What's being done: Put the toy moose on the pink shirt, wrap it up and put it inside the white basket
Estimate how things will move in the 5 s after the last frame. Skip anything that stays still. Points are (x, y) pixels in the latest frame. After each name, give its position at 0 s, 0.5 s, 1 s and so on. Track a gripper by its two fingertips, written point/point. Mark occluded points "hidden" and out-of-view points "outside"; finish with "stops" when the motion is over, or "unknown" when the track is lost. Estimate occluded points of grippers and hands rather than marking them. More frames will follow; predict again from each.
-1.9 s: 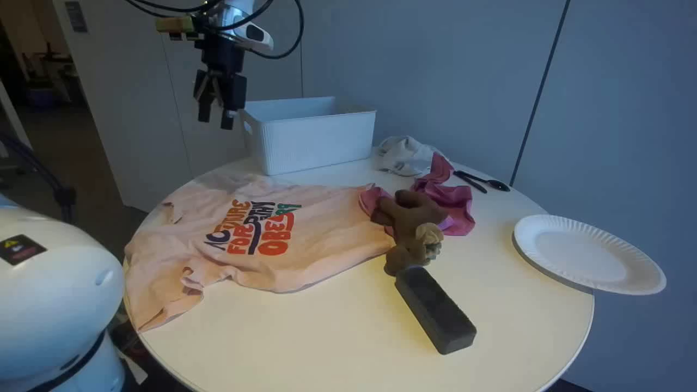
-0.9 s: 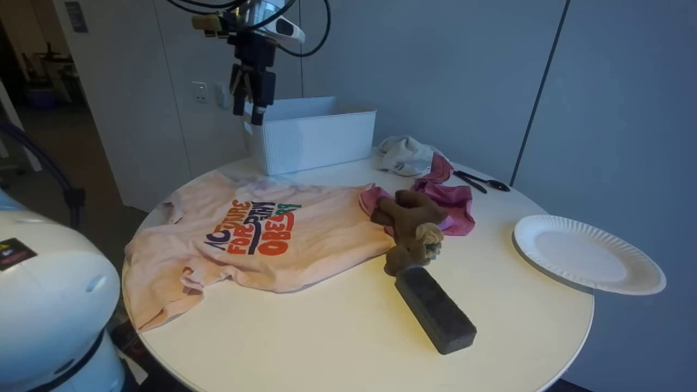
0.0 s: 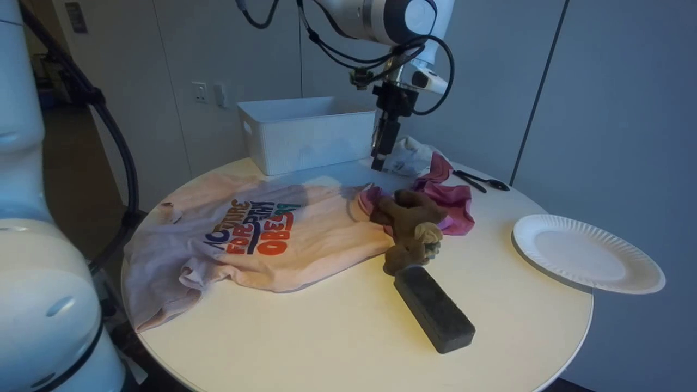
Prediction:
brown toy moose: (409, 230) (409, 230) (408, 227) (413, 211) (387, 136) (316, 135) (283, 169) (253, 206) (256, 226) stops
gripper: (377, 170)/(375, 158) (398, 206)/(409, 194) (399, 223)/(411, 216) (409, 206)/(412, 204) (376, 126)/(377, 124) (308, 122)/(309, 121) (273, 151)/(274, 151) (251, 171)/(253, 171) (249, 169)/(254, 169) (250, 169)/(254, 169) (220, 187)/(213, 188)

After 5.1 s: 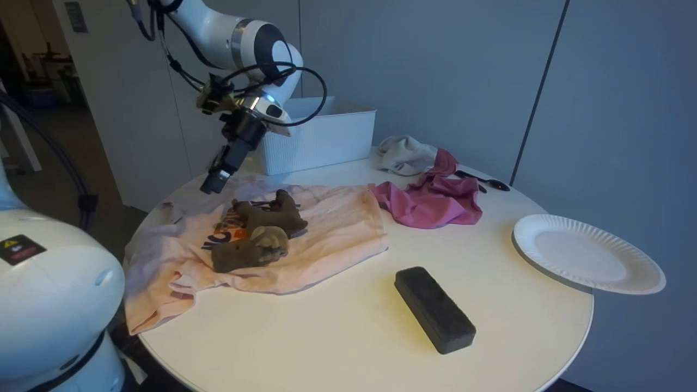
brown toy moose: (258, 231) (258, 231) (258, 231) (258, 230) (257, 227) (255, 219) (255, 214) (256, 211) (257, 210) (252, 216) (249, 220)
light pink printed shirt: (251, 242) (251, 242) (251, 242) (251, 241) (251, 238) (252, 228) (254, 222) (257, 218) (260, 216) (263, 222) (266, 226)
gripper: (215, 192)/(207, 193) (211, 201)/(200, 204) (228, 199)/(213, 203) (216, 190)/(194, 194) (244, 191)/(223, 196) (243, 188)/(238, 188) (253, 149)/(253, 150) (279, 135)/(279, 136) (310, 170)/(310, 170) (304, 222)/(304, 222) (281, 194)/(291, 200)

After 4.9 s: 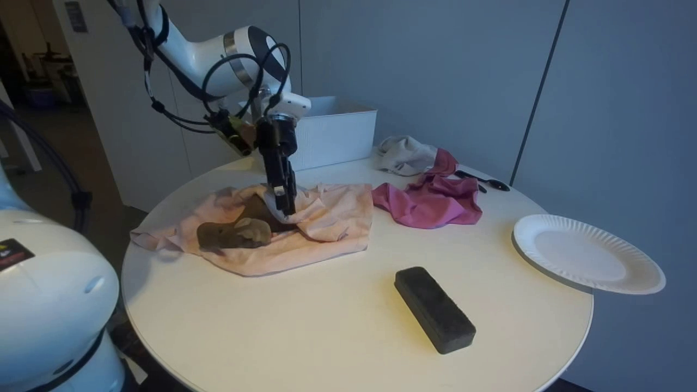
brown toy moose: (249, 220) (249, 220) (249, 220) (248, 223) (247, 223) (247, 223) (247, 223) (244, 220) (240, 217) (235, 220) (230, 224)
gripper: (286, 209)/(292, 214) (254, 154)/(268, 162) (258, 163)/(271, 171) (253, 195)/(255, 202) (255, 211)/(248, 215) (233, 188)/(217, 198) (247, 213)/(219, 218) (250, 217)/(224, 220) (227, 215)/(218, 217) (216, 220)/(213, 221) (223, 203)/(221, 205)

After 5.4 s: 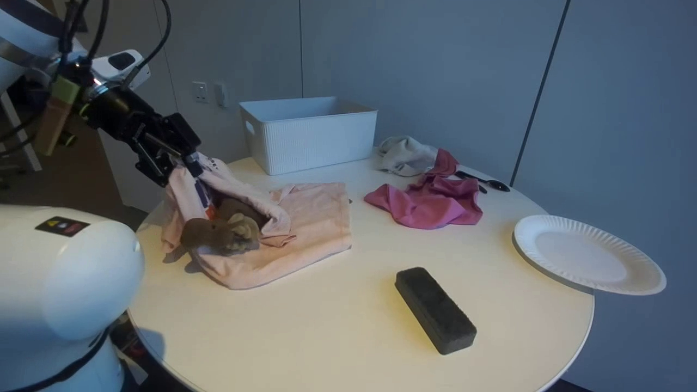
brown toy moose: (227, 226) (248, 222) (275, 233) (283, 245) stops
light pink printed shirt: (255, 224) (267, 227) (287, 232) (293, 237) stops
gripper: (204, 174)/(202, 176) (260, 162)/(259, 164) (328, 205)/(327, 206) (322, 240)/(327, 244) (320, 240)/(328, 244) (315, 225)/(328, 229) (291, 147)/(312, 154) (312, 147)/(317, 153) (324, 162)/(311, 173) (329, 165)/(308, 175) (327, 170)/(297, 173)

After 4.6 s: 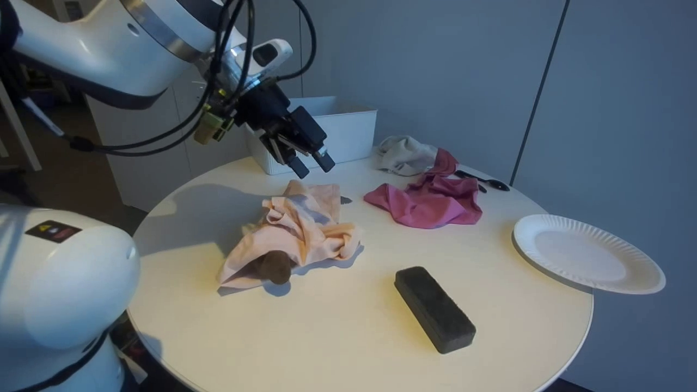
brown toy moose: (283, 245) (283, 245) (283, 245) (282, 261) (276, 275) (286, 259) (308, 216) (314, 160) (306, 93) (283, 55) (277, 47)
light pink printed shirt: (294, 236) (294, 236) (294, 236) (291, 253) (281, 266) (287, 258) (302, 222) (306, 173) (300, 115) (279, 77) (273, 67)
gripper: (331, 167)/(308, 174) (325, 172)/(294, 174) (303, 195)/(266, 191) (302, 247)/(262, 241) (277, 263)/(256, 262) (273, 257)/(269, 258) (289, 216)/(284, 219) (297, 166)/(294, 170) (290, 102)/(288, 106) (267, 58)/(266, 63) (250, 48)/(250, 52)

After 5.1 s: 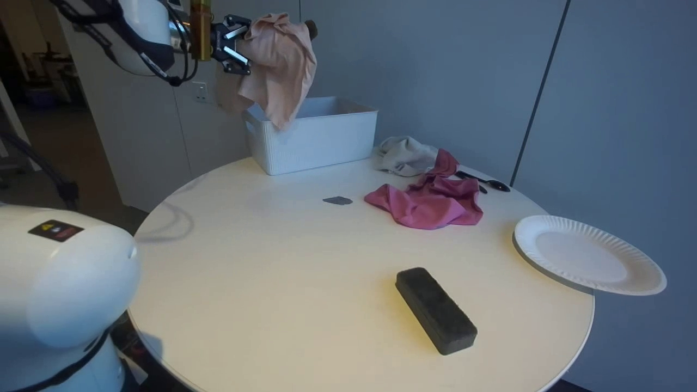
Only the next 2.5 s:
brown toy moose: (279, 48) (326, 82) (332, 105) hidden hidden hidden
light pink printed shirt: (273, 68) (319, 92) (325, 108) (319, 125) hidden hidden
gripper: (261, 49)/(261, 53) (313, 80)/(313, 83) (314, 110)/(311, 116) (302, 93)/(293, 113) (288, 72)/(275, 101) (320, 106)/(298, 133)

